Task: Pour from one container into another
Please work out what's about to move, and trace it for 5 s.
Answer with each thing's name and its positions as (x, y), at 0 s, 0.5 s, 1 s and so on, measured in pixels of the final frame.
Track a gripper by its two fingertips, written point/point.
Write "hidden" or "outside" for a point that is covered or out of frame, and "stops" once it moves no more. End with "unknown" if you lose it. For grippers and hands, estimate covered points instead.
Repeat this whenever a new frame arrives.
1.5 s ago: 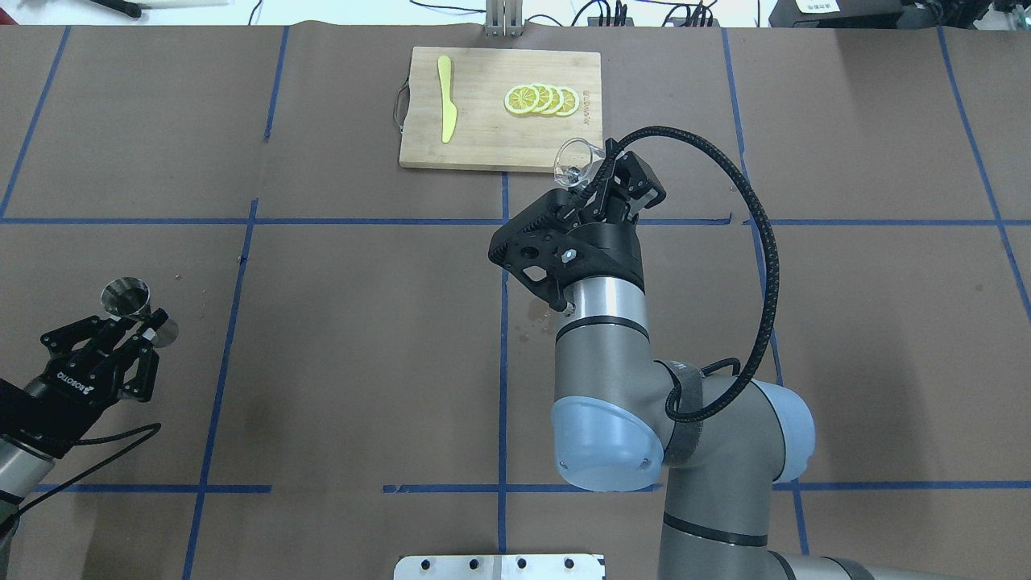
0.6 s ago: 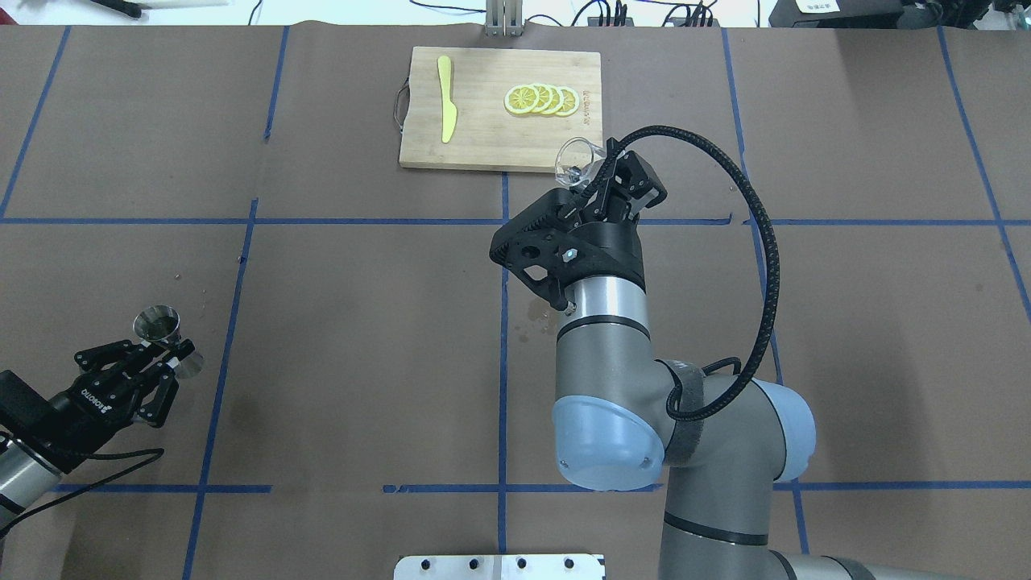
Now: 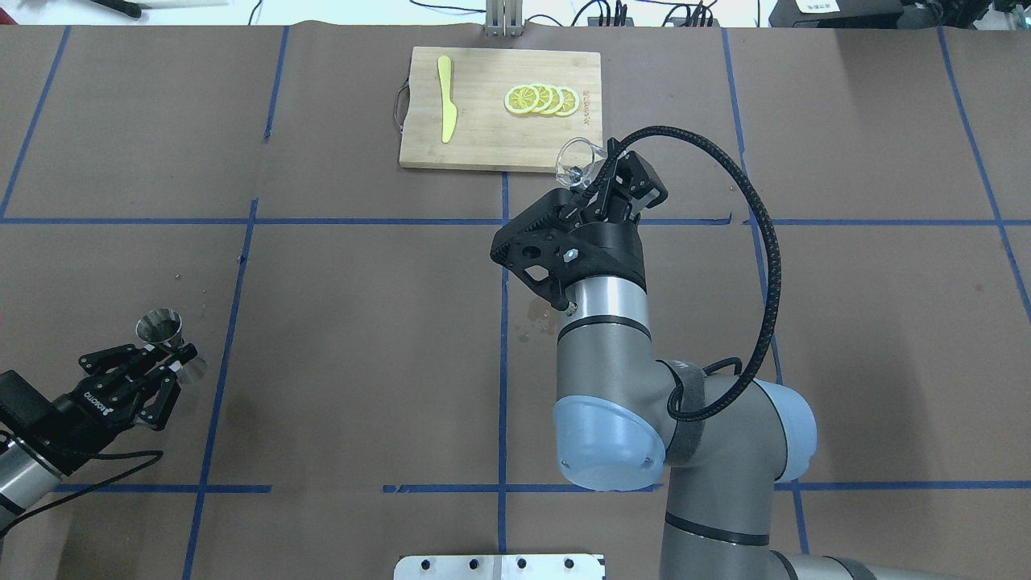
steel double-cone jigger: (172, 346) (174, 347) (176, 348) (177, 349) (179, 348) (176, 339) (168, 321) (160, 303) (163, 305) (166, 306) (173, 308)
robot's left gripper: (183, 339)/(194, 348) (186, 340)/(197, 349) (186, 342)/(197, 350) (187, 343)/(198, 352) (189, 344)/(199, 352) (187, 337)/(198, 343) (177, 316)/(188, 322) (169, 298)/(181, 303) (165, 298)/(178, 304) (174, 300)/(186, 306) (181, 301)/(193, 307)

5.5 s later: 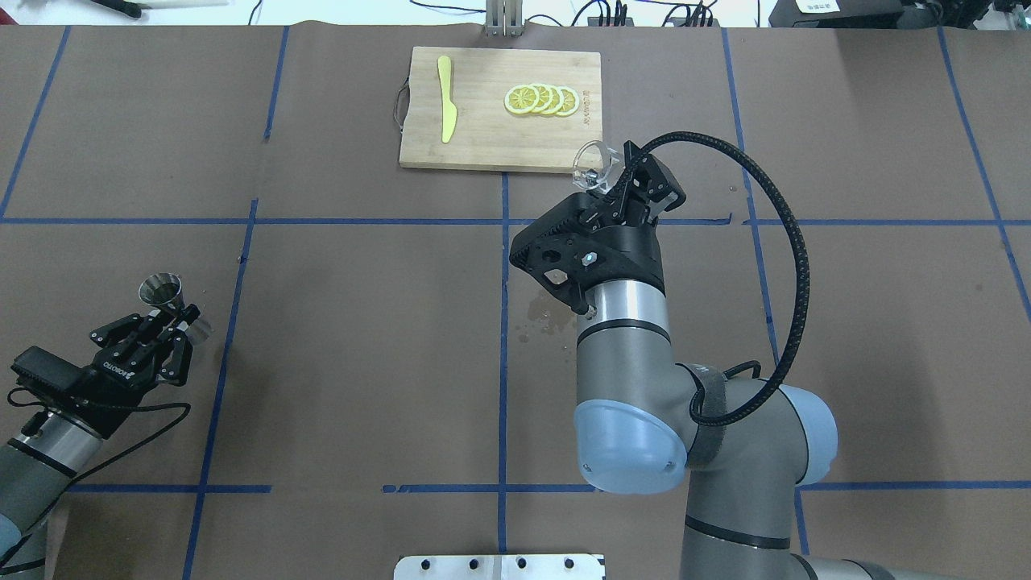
steel double-cone jigger: (176, 308) (178, 312) (185, 317) (193, 322) (193, 323) (192, 323) (191, 324) (188, 325) (186, 326) (179, 330) (173, 334)
robot's left gripper: (183, 302)/(195, 308) (185, 305)/(197, 311) (193, 312)/(205, 318) (202, 316)/(213, 322) (203, 317)/(214, 323) (199, 319)/(211, 326) (200, 319)/(211, 326) (197, 319)/(209, 325) (195, 321)/(206, 327) (191, 321)/(203, 327) (180, 319)/(203, 331)

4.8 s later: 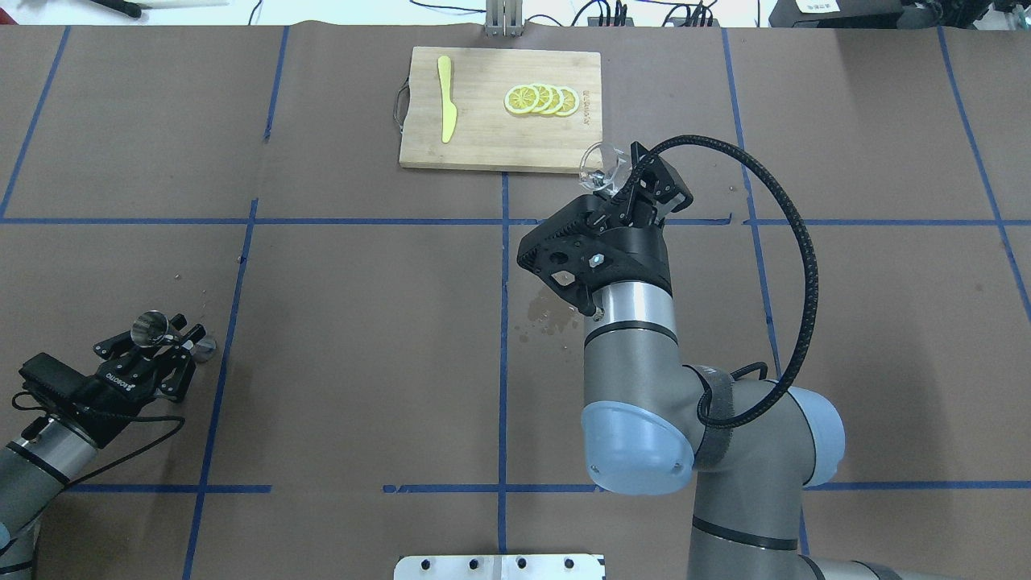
robot's left gripper: (186, 320)/(202, 329) (173, 317)/(206, 334) (158, 314)/(208, 340) (159, 309)/(209, 336) (158, 299)/(209, 328) (144, 283)/(197, 312) (140, 262)/(192, 297) (95, 207)/(140, 253) outside/(48, 187) outside outside

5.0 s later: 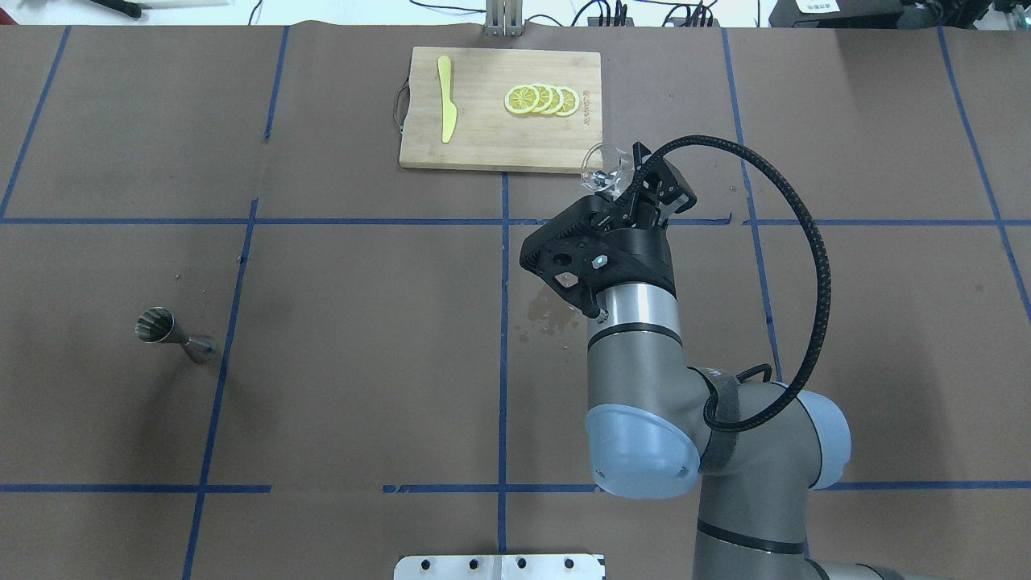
small clear glass cup: (606, 171) (606, 172) (614, 182) (695, 212) (779, 239) (832, 268) (823, 284) (806, 297) (801, 307) (801, 314) (802, 318)
robot's right gripper: (606, 167)/(641, 143) (605, 168)/(639, 144) (610, 178)/(648, 158) (677, 202)/(718, 190) (755, 228)/(794, 223) (819, 256)/(854, 253) (795, 268)/(829, 265) (780, 283)/(813, 280) (774, 294)/(806, 291) (771, 303)/(802, 300) (774, 306)/(806, 304)

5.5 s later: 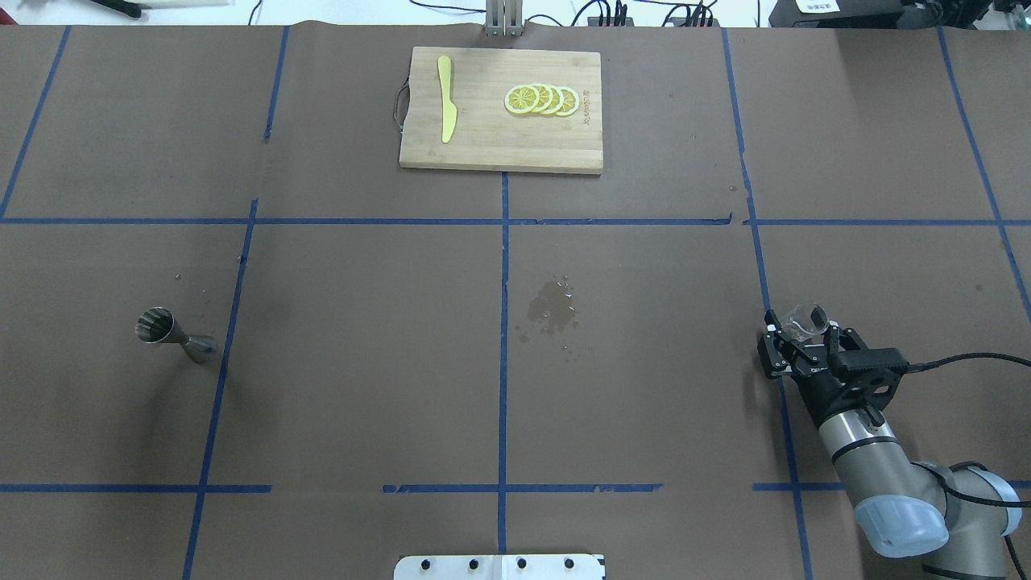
robot's right gripper: (772, 308)/(809, 306) (761, 314)/(818, 311) (767, 305)/(826, 302) (774, 278)/(838, 273) (794, 229)/(858, 222) (856, 188)/(924, 176) (991, 188)/outside outside outside outside outside

